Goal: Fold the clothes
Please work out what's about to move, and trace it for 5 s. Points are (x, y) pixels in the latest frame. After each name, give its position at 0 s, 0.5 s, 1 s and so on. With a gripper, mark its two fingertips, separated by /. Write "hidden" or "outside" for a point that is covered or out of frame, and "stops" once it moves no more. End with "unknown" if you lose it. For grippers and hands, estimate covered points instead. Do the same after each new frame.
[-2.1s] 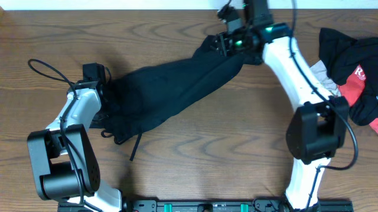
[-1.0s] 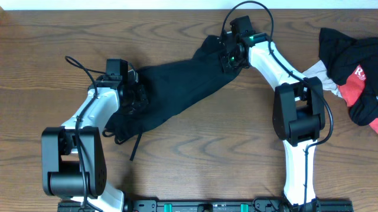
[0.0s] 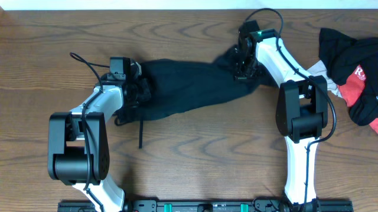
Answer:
dark drawstring pants: (181, 87) (184, 86) (184, 85) (184, 85) (190, 85) (202, 83) (203, 83) (187, 89) (184, 90) stops
robot's left gripper: (147, 93)/(151, 92) (148, 87)/(151, 86) (141, 78)/(146, 77) (168, 94)/(171, 93) (167, 96)/(170, 95) (165, 97)/(169, 97) (157, 99)/(161, 98) (127, 100)/(131, 99) stops
robot's right gripper: (243, 83)/(243, 83) (247, 91)/(248, 91) (232, 72)/(235, 71) (226, 77)/(228, 76) (242, 79)/(245, 78) (272, 66)/(278, 65) (269, 68)/(278, 67) (283, 70)/(292, 68) (237, 60)/(245, 60) (218, 93)/(225, 92) (241, 107)/(249, 107)

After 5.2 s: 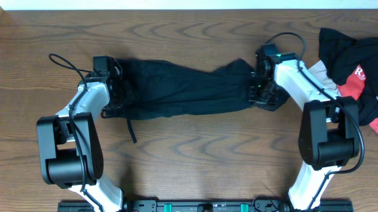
robot's right gripper: (253, 106)/(261, 107) (282, 105)/(288, 107) (262, 57)/(272, 58) (240, 89)/(247, 89) (254, 88)/(262, 88) (270, 86)/(279, 87) (270, 78)/(278, 79) (244, 104)/(251, 105) (266, 118)/(273, 119) (277, 85)/(285, 86) (239, 80)/(247, 80)

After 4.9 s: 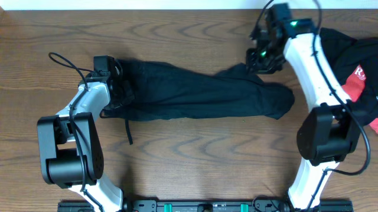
dark drawstring pants: (185, 92) (185, 92) (185, 93) (185, 94) (185, 94) (187, 95) (188, 97) (195, 98) stops
robot's right gripper: (243, 73)/(251, 73) (249, 87)/(257, 88) (279, 88)/(288, 89) (269, 64)/(279, 65) (250, 65)/(259, 65) (244, 77)/(252, 77) (257, 83)/(257, 83) (276, 86)/(276, 86) (282, 86)/(292, 87) (280, 79)/(313, 85) (259, 110)/(291, 116)

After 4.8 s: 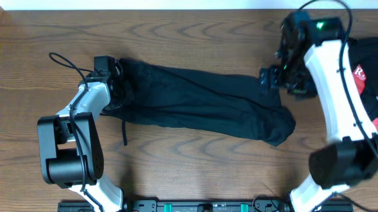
dark drawstring pants: (196, 100) (196, 100) (195, 99) (193, 97) (191, 96) (190, 94) (190, 93) (191, 93) stops
robot's left gripper: (125, 100)/(128, 98) (124, 100)/(128, 98) (124, 100)/(127, 98) (122, 99)/(126, 98) (122, 100)/(126, 98) (122, 99)/(125, 98) (121, 95)/(125, 94) (119, 91)/(123, 90) (125, 76)/(129, 75) (156, 93)/(160, 93) (158, 98)/(162, 97)
robot's right gripper: (261, 97)/(294, 101) (256, 124)/(285, 132) (255, 120)/(281, 129) (267, 120)/(268, 120) (269, 108)/(269, 108) (273, 85)/(273, 85) (278, 92)/(278, 92) (282, 93)/(301, 101) (275, 74)/(289, 79) (232, 89)/(232, 89) (234, 107)/(234, 107)

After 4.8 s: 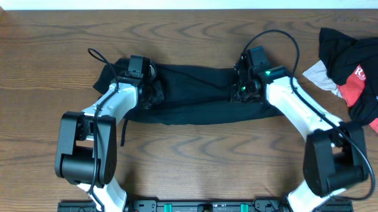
dark drawstring pants: (191, 93) (197, 95) (213, 98) (213, 98) (213, 98) (211, 98) (198, 93) (180, 92) (173, 92) (168, 92) (164, 94)
robot's left gripper: (158, 98)/(162, 97) (158, 99)/(161, 98) (155, 98)/(158, 97) (154, 90)/(157, 89) (170, 89)/(174, 89) (167, 96)/(171, 95) (145, 88)/(148, 86) (125, 90)/(128, 88) (115, 94)/(118, 91) (111, 94)/(113, 92) (102, 94)/(104, 91)
robot's right gripper: (232, 98)/(232, 98) (250, 113)/(250, 113) (274, 109)/(274, 109) (265, 99)/(265, 99) (260, 98)/(260, 98) (262, 102)/(262, 102) (256, 93)/(257, 93) (236, 101)/(238, 101) (259, 105)/(263, 105) (278, 94)/(280, 94) (244, 75)/(244, 76)

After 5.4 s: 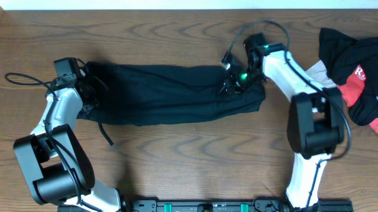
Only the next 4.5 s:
dark drawstring pants: (164, 94) (169, 92) (175, 91) stops
robot's left gripper: (103, 96)/(106, 93) (109, 96)/(112, 94) (116, 96)/(119, 93) (125, 96)/(128, 94) (137, 98)/(140, 97) (139, 103)/(142, 102) (139, 103)/(142, 102) (139, 103)/(142, 101) (138, 104)/(141, 103) (132, 106)/(135, 105)
robot's right gripper: (217, 95)/(218, 95) (227, 93)/(228, 93) (226, 76)/(227, 77) (201, 91)/(203, 91) (209, 87)/(211, 86) (213, 72)/(215, 71) (207, 83)/(208, 82) (192, 109)/(194, 109) (217, 115)/(220, 114) (252, 105)/(255, 105)

